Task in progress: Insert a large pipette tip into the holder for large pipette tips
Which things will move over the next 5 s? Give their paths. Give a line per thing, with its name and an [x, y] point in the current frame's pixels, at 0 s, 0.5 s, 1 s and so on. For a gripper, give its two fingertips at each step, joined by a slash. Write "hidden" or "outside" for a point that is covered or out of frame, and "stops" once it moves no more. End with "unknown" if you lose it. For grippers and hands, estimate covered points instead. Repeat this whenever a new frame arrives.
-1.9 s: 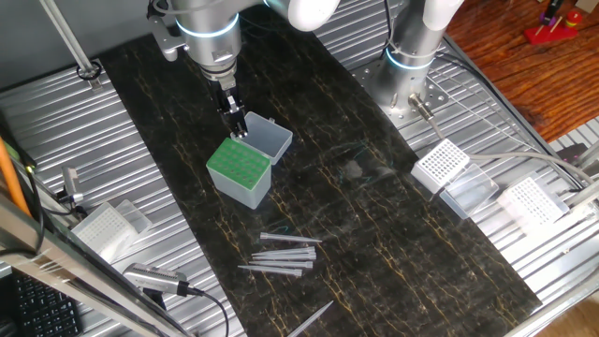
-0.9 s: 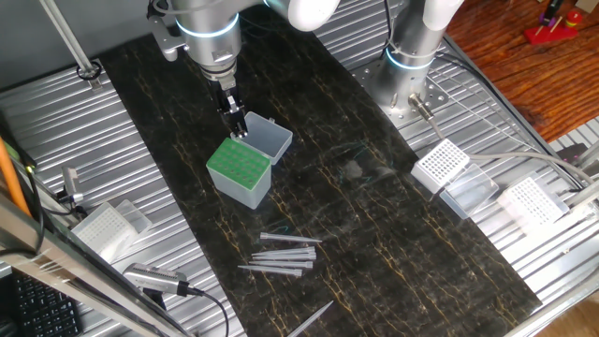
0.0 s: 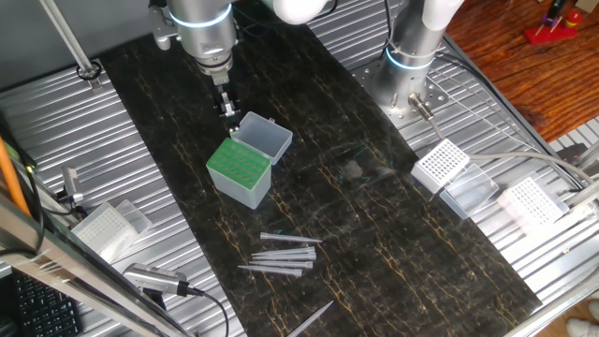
gripper: [233, 132]/[227, 114] [231, 126]/[230, 123] [230, 124]/[230, 124] [230, 124]/[230, 124] [230, 124]/[230, 124] [230, 124]/[230, 124] [231, 124]/[231, 124] [230, 118]/[230, 118] [228, 124]/[228, 124] [224, 141]/[224, 141] [225, 140]/[225, 140]

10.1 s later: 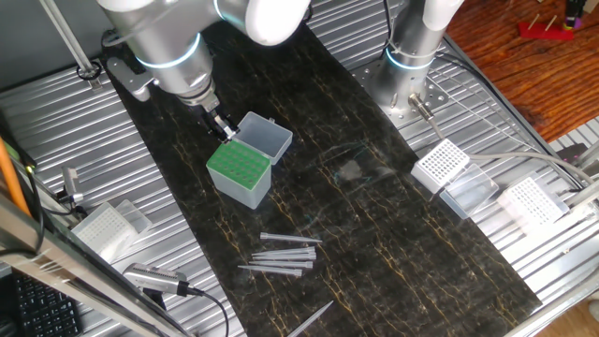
gripper: [225, 139]/[225, 139] [232, 153]/[232, 153] [226, 180]/[226, 180] [219, 204]/[219, 204] [220, 203]/[220, 203] [221, 202]/[221, 202] [219, 203]/[219, 203] [219, 204]/[219, 204] [238, 207]/[238, 207] [260, 216]/[260, 216] [274, 221]/[274, 221]

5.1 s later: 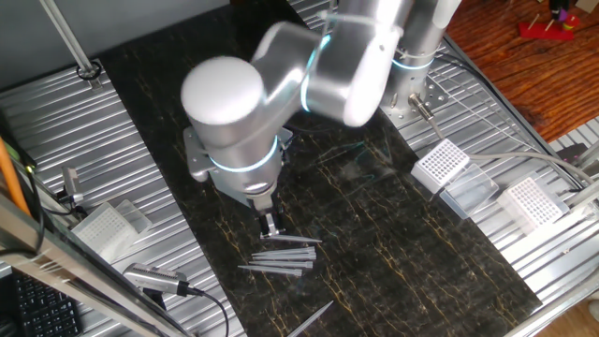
gripper: [273, 223]/[273, 223] [269, 228]/[269, 228] [263, 236]/[263, 236] [260, 236]/[260, 236] [264, 237]/[264, 237] [265, 237]/[265, 237] [268, 228]/[268, 228] [269, 236]/[269, 236] [268, 243]/[268, 243] [274, 236]/[274, 236] [275, 238]/[275, 238]

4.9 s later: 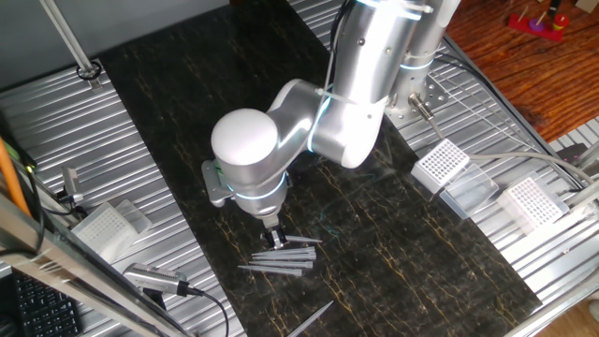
large translucent pipette tip: [289, 238] [289, 238] [289, 238] [289, 238] [289, 238] [289, 238] [285, 232] [279, 221] [273, 211] [264, 204] [248, 198]
gripper: [274, 239]/[274, 239] [276, 234]/[276, 234] [275, 234]/[275, 234] [277, 237]/[274, 230] [276, 237]/[274, 230] [277, 240]/[275, 233] [279, 242]/[278, 237] [275, 238]/[274, 235] [267, 222]/[266, 219] [253, 205]/[251, 202] [240, 200]/[238, 197]

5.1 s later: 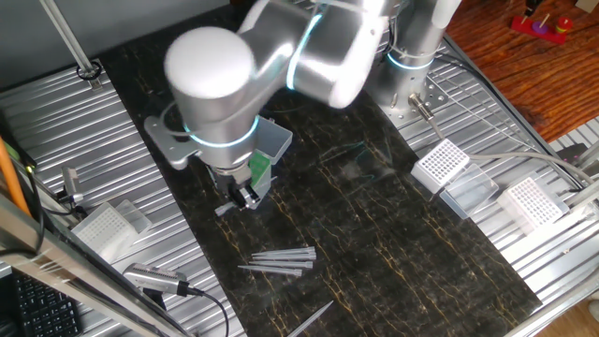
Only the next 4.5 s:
large translucent pipette tip: [244, 197] [236, 193] [230, 191] [225, 188] [221, 187] [219, 186] [216, 187] [215, 187] [215, 184] [216, 182]
gripper: [236, 200]/[234, 198] [227, 197]/[225, 195] [224, 194]/[221, 191] [218, 189]/[216, 187] [215, 192]/[212, 190] [213, 189]/[211, 186] [211, 190]/[209, 188] [210, 191]/[208, 189] [210, 188]/[208, 186] [210, 186]/[208, 183]

